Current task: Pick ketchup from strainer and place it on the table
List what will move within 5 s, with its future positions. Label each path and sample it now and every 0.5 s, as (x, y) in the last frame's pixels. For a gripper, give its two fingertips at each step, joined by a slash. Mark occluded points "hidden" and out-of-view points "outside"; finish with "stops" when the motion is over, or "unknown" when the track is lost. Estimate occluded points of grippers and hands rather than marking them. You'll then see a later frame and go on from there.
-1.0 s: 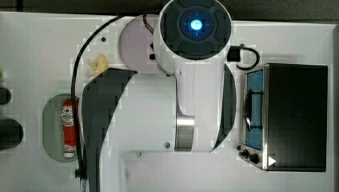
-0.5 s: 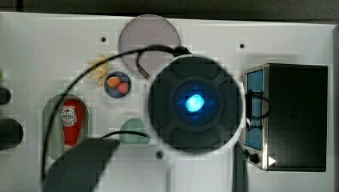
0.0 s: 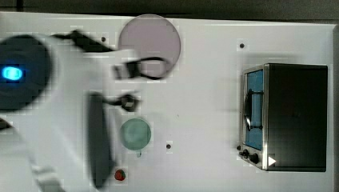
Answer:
red ketchup bottle: hidden (72, 125) (72, 125) (72, 125) (72, 125) (72, 125) (59, 122) (43, 115) (99, 83) hidden (189, 107)
gripper: (124, 100)/(91, 83) (60, 130)/(29, 128) (48, 124)/(19, 127) (73, 125)/(50, 126) (81, 125)/(60, 125) (78, 123)/(62, 123) (64, 123)/(46, 121) (50, 116)/(29, 113) (105, 86)/(85, 80) (190, 80)/(174, 70) (205, 95)/(190, 87)

